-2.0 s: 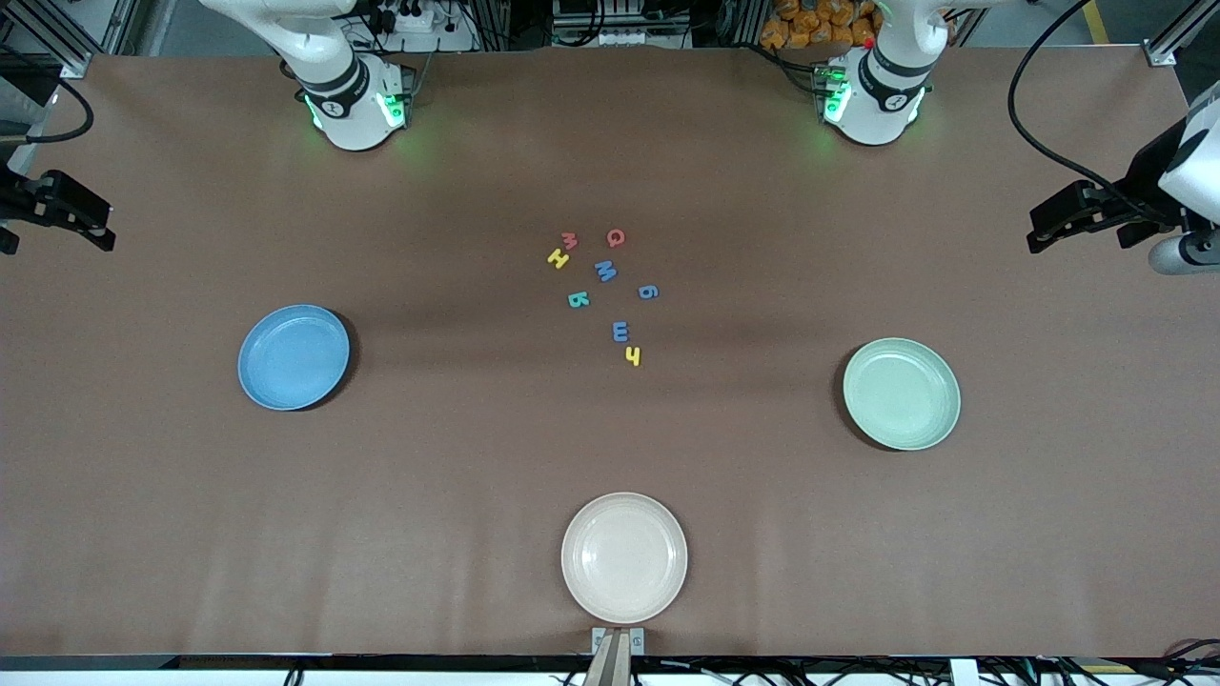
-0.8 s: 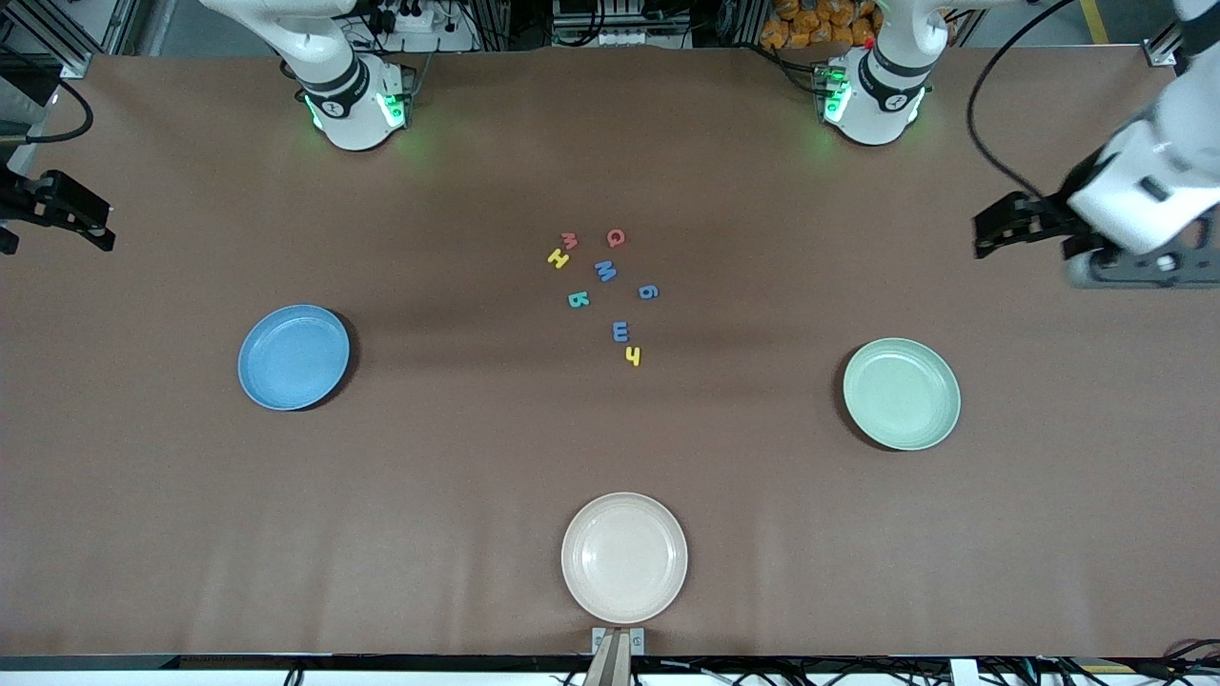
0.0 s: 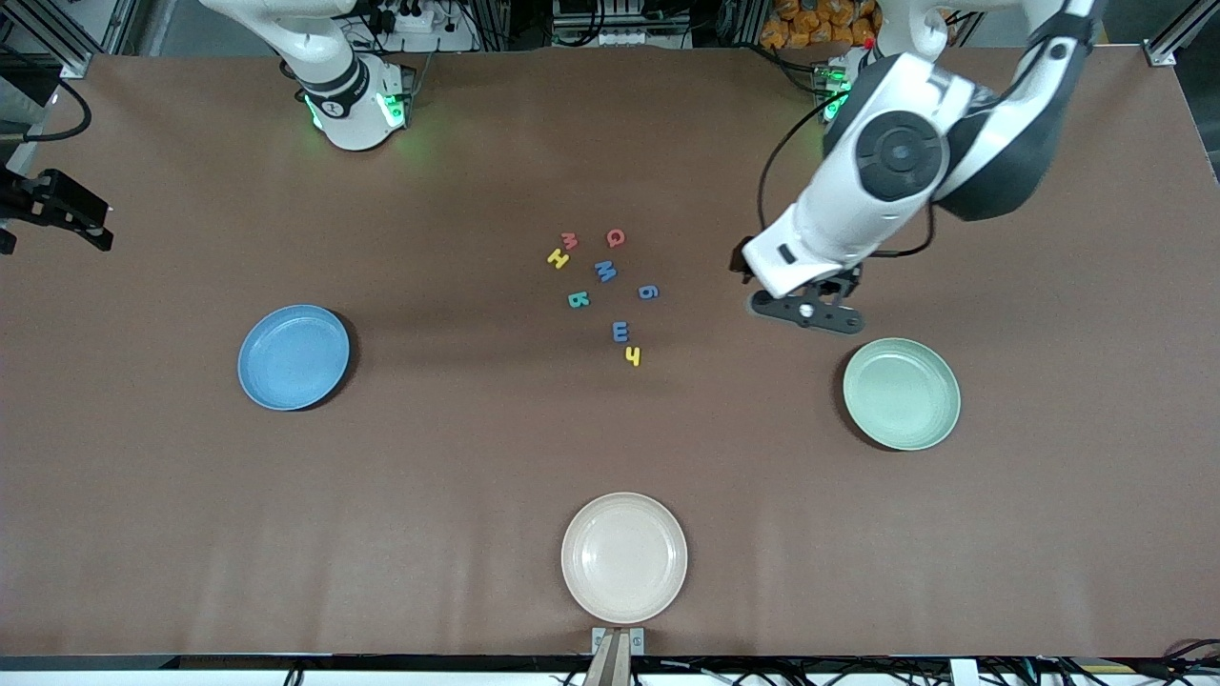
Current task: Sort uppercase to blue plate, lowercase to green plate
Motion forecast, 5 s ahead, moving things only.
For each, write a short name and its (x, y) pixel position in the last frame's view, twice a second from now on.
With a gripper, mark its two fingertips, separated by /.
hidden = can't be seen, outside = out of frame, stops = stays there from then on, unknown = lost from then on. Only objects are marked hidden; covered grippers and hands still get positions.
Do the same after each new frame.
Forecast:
robot's left gripper: (746, 279)/(809, 292) (679, 267)/(735, 278) (643, 263)/(695, 273) (632, 272)/(678, 275) (643, 282)/(691, 295) (645, 278)/(679, 311) (639, 270)/(657, 308) (640, 269)/(653, 305) (644, 271)/(654, 302) (645, 283)/(649, 296) (687, 316)/(694, 328)
robot's right gripper: (19, 247)/(108, 244) (62, 251)/(145, 247) (205, 231)/(275, 248) (320, 256)/(378, 277) (408, 274)/(455, 299) (446, 267)/(480, 300) (491, 272)/(516, 308) (516, 260)/(540, 296) (539, 249)/(563, 283) (548, 248)/(569, 274) (547, 250)/(566, 272)

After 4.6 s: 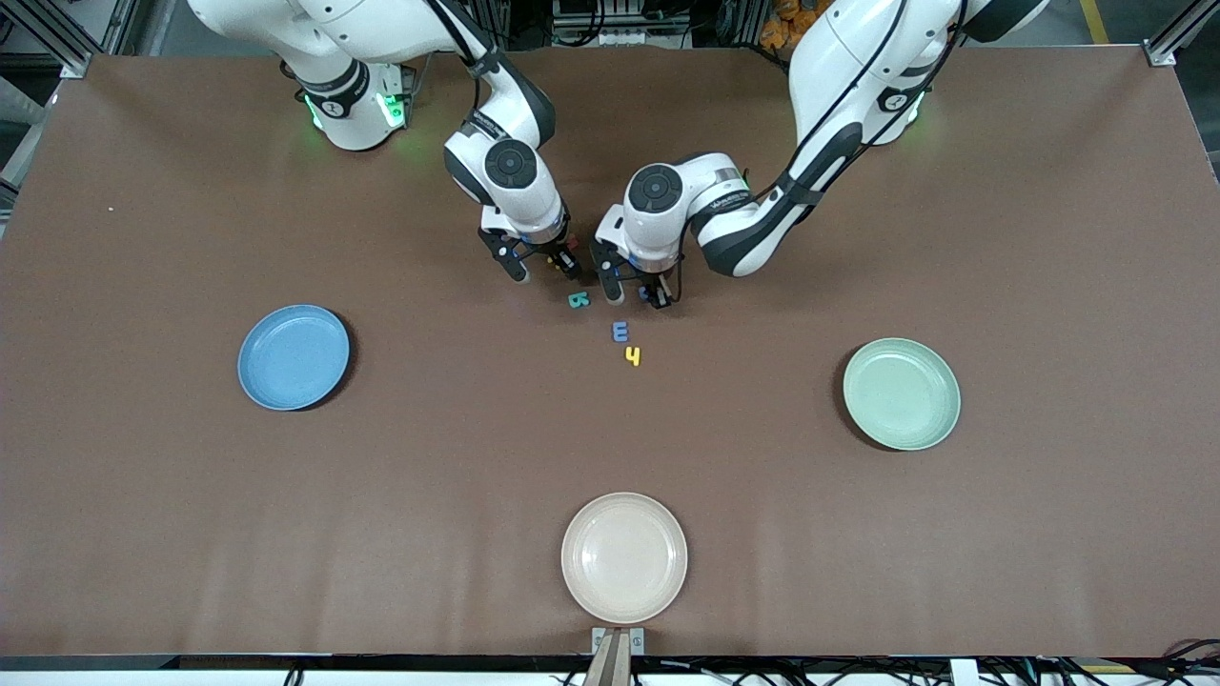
yellow letter H: hidden hidden hidden (548, 264) (538, 272) hidden hidden (326, 358) hidden hidden hidden
blue letter g: (648, 292) hidden hidden hidden hidden hidden (925, 412) stops
robot's left gripper: (646, 285)/(650, 297) (714, 328)/(722, 339) (828, 363)/(842, 372) (899, 374)/(915, 381) (911, 381)/(927, 386) (892, 391)/(929, 400) (799, 379)/(853, 390) (705, 345)/(758, 357) (645, 331)/(696, 344) (625, 342)/(671, 354) (618, 349)/(658, 359)
robot's right gripper: (548, 248)/(568, 273) (547, 250)/(566, 272) (552, 255)/(565, 270) (552, 256)/(563, 266) (496, 283)/(510, 292) (389, 320)/(406, 326) (306, 344)/(325, 346) (298, 350)/(334, 354) (318, 342)/(362, 349) (390, 321)/(433, 335) (434, 306)/(475, 325)

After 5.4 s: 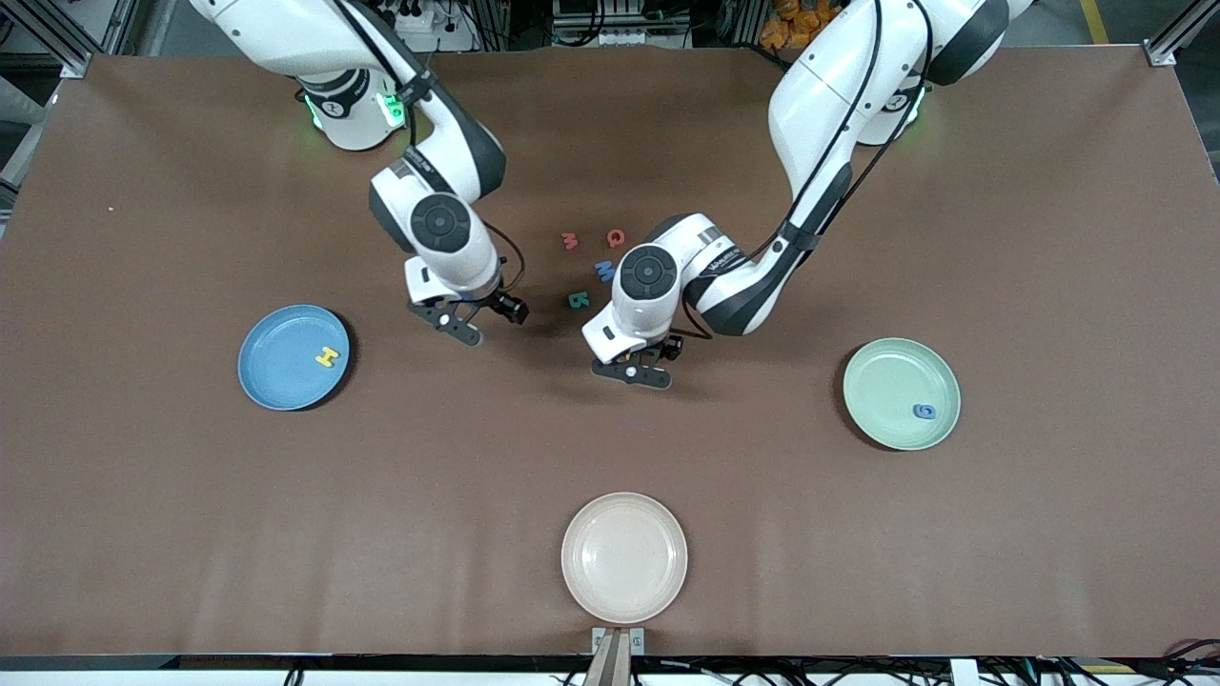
robot's left gripper: (617, 349)/(653, 356) (619, 351)/(651, 356) (619, 353)/(650, 357) (619, 352)/(647, 356) (628, 354)/(641, 356) (643, 370)/(656, 371) (734, 408)/(749, 409) (820, 415)/(835, 418) (864, 411)/(879, 416) (876, 406)/(890, 411) (889, 399)/(903, 403)
robot's right gripper: (473, 295)/(511, 318) (522, 282)/(557, 306) (526, 282)/(561, 305) (530, 285)/(562, 310) (542, 292)/(573, 316) (551, 291)/(581, 315) (559, 291)/(584, 311) (564, 292)/(588, 311) stops

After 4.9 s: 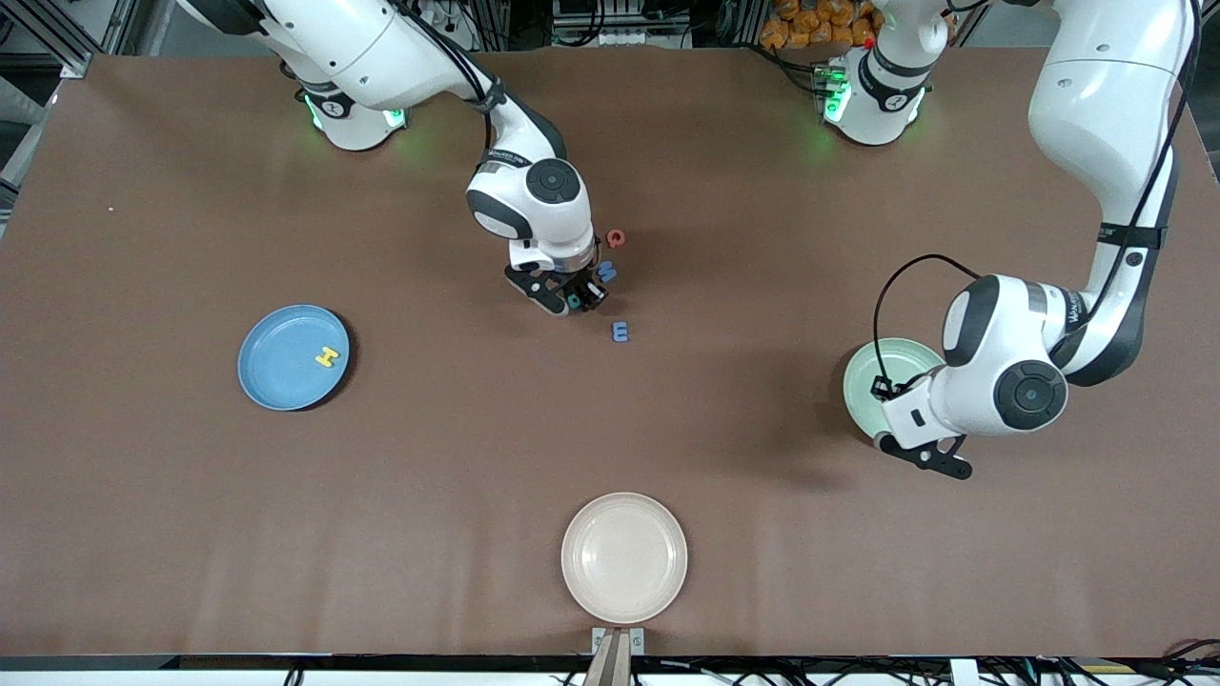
teal letter R: (578, 299) (575, 308) (543, 332) (476, 360) hidden hidden (297, 358) stops
robot's left gripper: (886, 399)/(900, 404) (891, 394)/(905, 398) (890, 381)/(904, 385) (878, 378)/(922, 391) (812, 387)/(865, 398) (700, 353)/(753, 363) (626, 326)/(676, 337) (603, 321)/(650, 332) (598, 327)/(645, 334) stops
robot's right gripper: (569, 297)/(585, 308) (570, 301)/(586, 313) (547, 325)/(564, 335) (466, 360)/(485, 367) (385, 361)/(408, 364) (291, 362)/(315, 361) (270, 351)/(297, 347) (277, 348)/(315, 345) (343, 332)/(382, 337) (419, 298)/(455, 309) (469, 274)/(502, 287)

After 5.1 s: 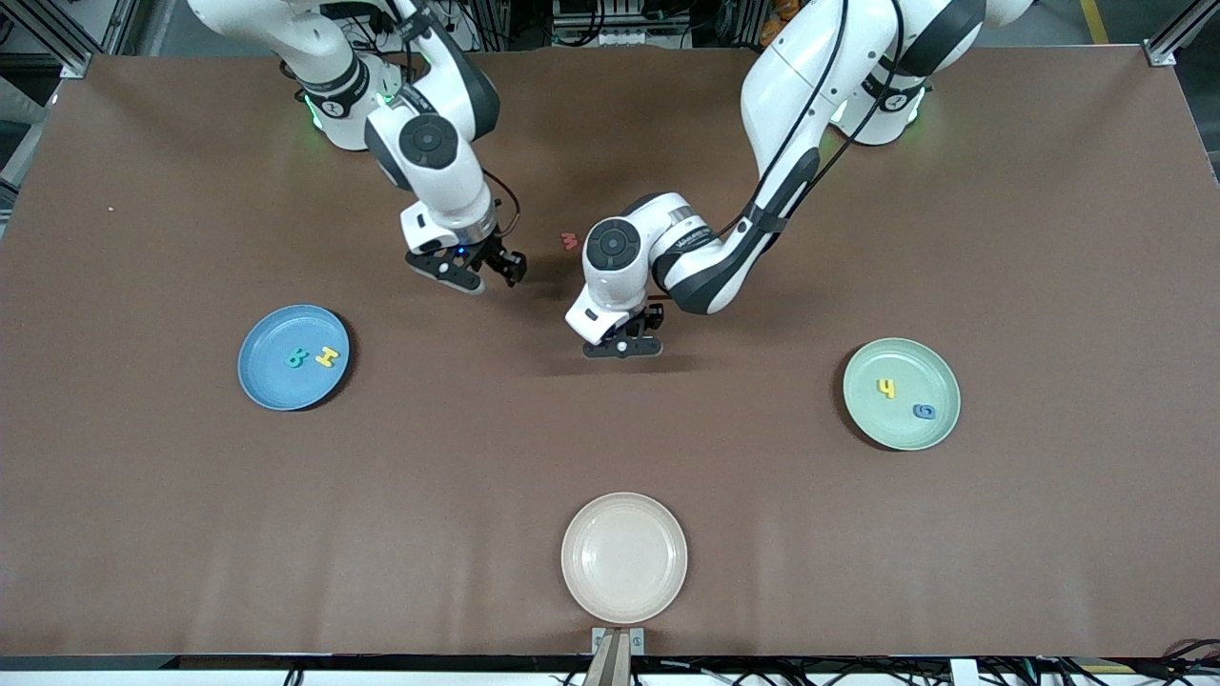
robot's left gripper: (604, 332)/(638, 329) (612, 333)/(625, 332) (654, 374)/(668, 372) (765, 401)/(780, 400) (842, 404)/(858, 404) (880, 389)/(896, 391) (890, 380)/(905, 383) (889, 378)/(905, 381) (888, 381)/(903, 384) (886, 380)/(901, 383) (870, 381)/(916, 391)
robot's right gripper: (479, 269)/(511, 282) (517, 252)/(548, 265) (539, 249)/(570, 260) (566, 266)/(594, 280) (584, 271)/(611, 286) (588, 271)/(612, 286) stops

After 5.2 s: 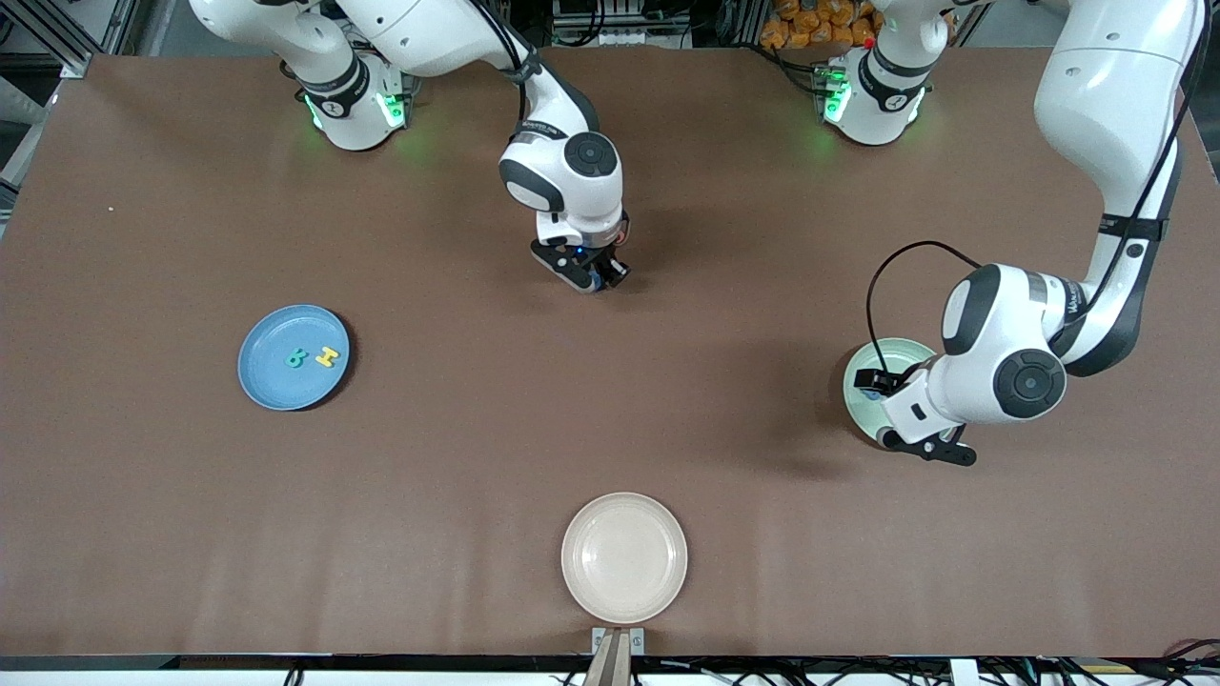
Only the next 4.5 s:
blue uppercase M: (599, 278) hidden hidden hidden hidden hidden hidden (274, 354) hidden (274, 354)
robot's left gripper: (865, 385)/(919, 397) (796, 372)/(852, 381) (711, 334)/(767, 340) (640, 300)/(696, 302) (585, 277)/(638, 277) (558, 259)/(607, 254) (546, 257)/(594, 248) (542, 251)/(586, 240) (548, 248)/(590, 237) (545, 241)/(581, 232)
robot's right gripper: (586, 273)/(604, 285) (558, 295)/(576, 307) (505, 320)/(527, 330) (432, 346)/(456, 351) (325, 351)/(352, 351) (236, 353)/(264, 349) (255, 347)/(285, 343) (254, 347)/(292, 343) (307, 337)/(344, 336) (348, 326)/(379, 327)

